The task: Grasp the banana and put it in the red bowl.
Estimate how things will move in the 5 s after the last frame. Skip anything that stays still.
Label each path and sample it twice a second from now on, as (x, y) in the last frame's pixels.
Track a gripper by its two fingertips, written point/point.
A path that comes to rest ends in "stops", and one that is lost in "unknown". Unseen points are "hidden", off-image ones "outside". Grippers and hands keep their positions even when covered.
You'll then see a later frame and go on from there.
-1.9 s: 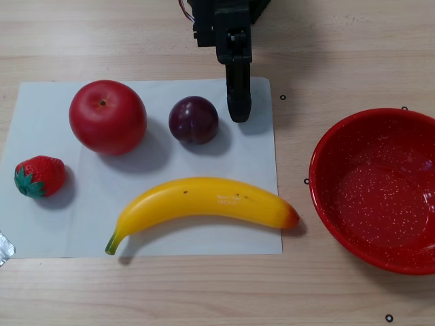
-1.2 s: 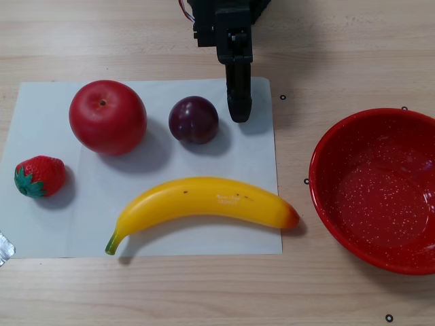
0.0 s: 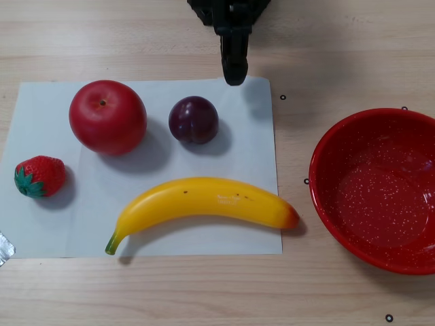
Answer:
black gripper: (235, 84)/(235, 79) (220, 81)/(220, 77) (211, 103)/(212, 103) (207, 162)/(209, 132) (211, 214)/(210, 159) (217, 248)/(212, 175) (218, 257)/(212, 180) (216, 254)/(211, 181) (215, 241)/(212, 183) (216, 234)/(213, 183) (208, 231)/(207, 181)

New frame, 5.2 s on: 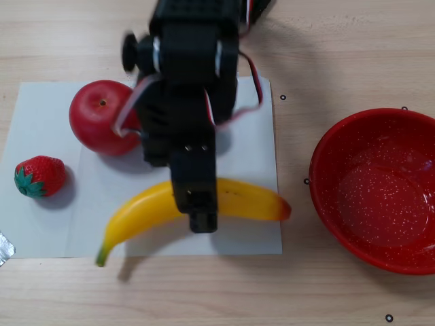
yellow banana: (190, 203) (175, 155) (216, 103) (377, 71) (401, 130) (399, 146) (396, 162) (396, 168) stops
black gripper: (203, 230)/(203, 180) (194, 179)/(195, 133) (239, 124)/(235, 83) (393, 92)/(336, 58) (428, 146)/(376, 116) (406, 121)/(367, 100) (385, 95)/(358, 83) (336, 76)/(321, 69) (269, 61)/(264, 56) (245, 94)/(242, 88) (239, 127)/(237, 121)

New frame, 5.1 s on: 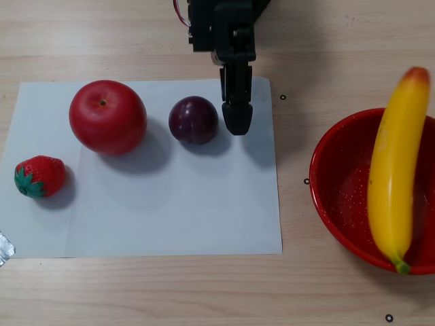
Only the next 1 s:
black gripper: (238, 133)/(236, 127) (239, 127)/(237, 121) (239, 122)/(237, 116)

